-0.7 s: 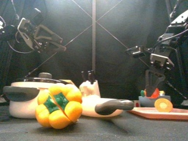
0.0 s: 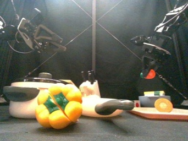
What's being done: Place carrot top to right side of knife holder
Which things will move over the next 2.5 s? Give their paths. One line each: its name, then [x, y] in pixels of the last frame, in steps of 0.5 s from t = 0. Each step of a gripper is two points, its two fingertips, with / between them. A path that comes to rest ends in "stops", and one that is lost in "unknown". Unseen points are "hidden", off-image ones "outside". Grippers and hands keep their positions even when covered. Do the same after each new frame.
orange toy carrot top: [148, 74] [145, 79] [142, 85] [133, 89] [123, 93] [113, 97]
right gripper: [145, 77]/[149, 77] [141, 83]/[146, 82] [138, 88]/[143, 87] [128, 92]/[134, 91] [118, 96]/[124, 95] [109, 100]/[115, 99]

